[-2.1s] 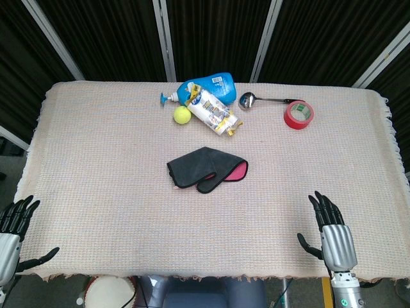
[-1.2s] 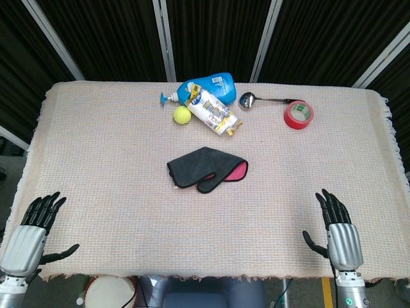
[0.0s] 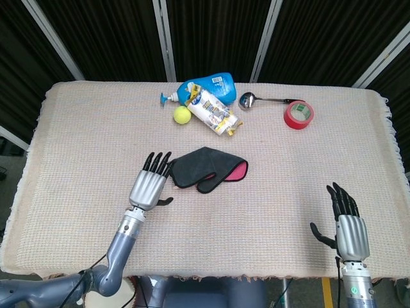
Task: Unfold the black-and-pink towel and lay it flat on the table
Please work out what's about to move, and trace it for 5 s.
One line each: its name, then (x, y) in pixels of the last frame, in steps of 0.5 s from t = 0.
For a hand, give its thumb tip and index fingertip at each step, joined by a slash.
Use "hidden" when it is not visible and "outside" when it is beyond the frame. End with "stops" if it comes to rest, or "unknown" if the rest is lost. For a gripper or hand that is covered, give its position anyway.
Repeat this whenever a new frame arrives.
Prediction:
black-and-pink towel: (207, 168) (207, 168) (207, 168) (207, 168) (207, 168) (207, 168) (206, 168) (207, 168) (208, 168) (211, 166) (215, 161)
left robot hand: (172, 198)/(174, 161) (184, 195)/(189, 161) (188, 192)/(195, 161) (192, 186)/(197, 156) (189, 182)/(194, 154) (185, 182)/(188, 162) (181, 179)/(183, 162) (180, 172)/(183, 159) (189, 162)/(192, 151) (205, 152)/(208, 141) (216, 143)/(217, 133)
right robot hand: (311, 223)/(327, 186) (316, 220)/(333, 183) (318, 218)/(336, 182) (318, 218)/(337, 182) (318, 218)/(336, 182) (318, 219)/(336, 183) (318, 219)/(337, 183) (317, 219)/(335, 184) (313, 221)/(330, 185) (309, 220)/(325, 184) (306, 213)/(322, 177)

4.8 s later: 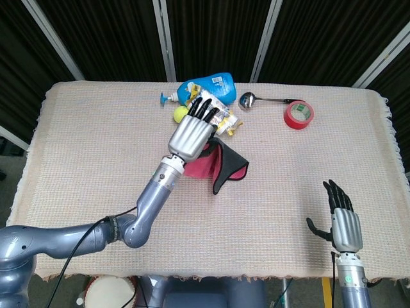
black-and-pink towel: (213, 163) (218, 158) (231, 157) (247, 158) (250, 159) (253, 158) (249, 158) stops
left robot hand: (213, 146)/(215, 135) (220, 139)/(220, 130) (240, 139)/(241, 130) (257, 141)/(258, 132) (262, 144)/(263, 135) (262, 144)/(262, 135) (257, 141)/(258, 132) (256, 144)/(258, 134) stops
right robot hand: (307, 218)/(324, 182) (304, 205)/(320, 169) (293, 200)/(309, 163) (283, 198)/(297, 162) (270, 195)/(277, 171) (277, 189)/(285, 168) (286, 191)/(297, 168) (281, 194)/(291, 171) (272, 194)/(278, 178) (267, 192)/(274, 181) (264, 189)/(271, 185)

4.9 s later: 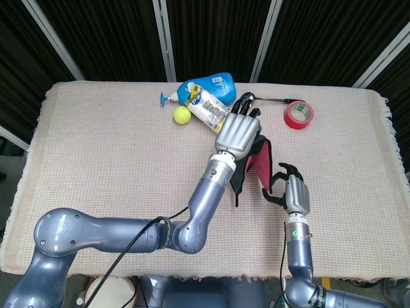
black-and-pink towel: (249, 161) (250, 161) (249, 162) (247, 162) (250, 160) (249, 155) (247, 148) (246, 138) (244, 135) (244, 142) (249, 154)
left robot hand: (258, 145)/(259, 136) (258, 145)/(259, 136) (256, 145)/(257, 136) (249, 145)/(249, 137) (238, 144)/(235, 138) (231, 142)/(227, 138) (225, 137)/(221, 133) (227, 125)/(223, 122) (233, 120)/(228, 117) (232, 131)/(228, 129) (228, 154)/(224, 151)
right robot hand: (263, 189)/(270, 184) (266, 188)/(271, 188) (271, 189)/(275, 191) (276, 187)/(281, 187) (287, 175)/(293, 175) (290, 160)/(297, 159) (291, 148)/(298, 146) (288, 137)/(294, 135) (283, 132)/(289, 129) (283, 141)/(289, 138) (286, 163)/(292, 160)

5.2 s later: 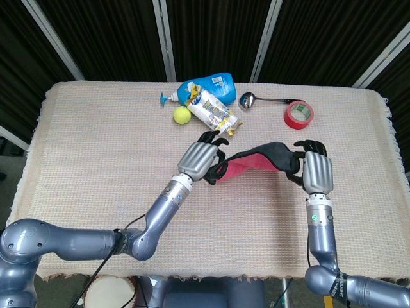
black-and-pink towel: (252, 160) (250, 173) (247, 184) (241, 193) (236, 197) (234, 201) (232, 205) (232, 209) (231, 211) (231, 214) (232, 217)
left robot hand: (226, 164)/(222, 161) (223, 179)/(220, 175) (215, 196)/(213, 190) (208, 208)/(205, 200) (203, 214)/(201, 206) (201, 221)/(198, 212) (201, 232)/(199, 222) (201, 241)/(200, 229) (201, 245)/(200, 234) (200, 249)/(201, 236) (200, 254)/(204, 236)
right robot hand: (287, 173)/(293, 170) (290, 190)/(296, 187) (292, 207)/(297, 203) (285, 220)/(291, 217) (281, 229)/(286, 225) (277, 235)/(283, 231) (278, 240)/(283, 235) (279, 245)/(284, 241) (276, 249)/(281, 244) (276, 252)/(280, 239) (277, 256)/(279, 224)

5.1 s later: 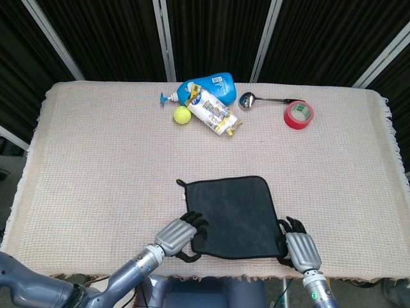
left robot hand: (200, 255)/(205, 236) (196, 259)/(208, 225) (192, 260)/(206, 218) (192, 255)/(206, 212) (190, 241)/(202, 203) (183, 239)/(204, 225) (191, 261)/(211, 250) (191, 271)/(211, 261) (186, 272)/(205, 263) (186, 271)/(207, 254) (185, 261)/(204, 224)
right robot hand: (277, 257)/(279, 221) (281, 260)/(282, 216) (283, 257)/(281, 216) (299, 235)/(303, 198) (307, 228)/(315, 192) stops

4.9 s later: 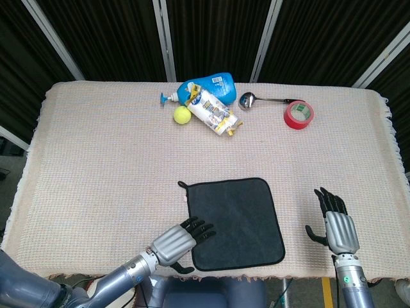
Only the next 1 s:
left robot hand: (193, 269)/(215, 233) (149, 230)/(158, 188) (90, 233)/(83, 191)

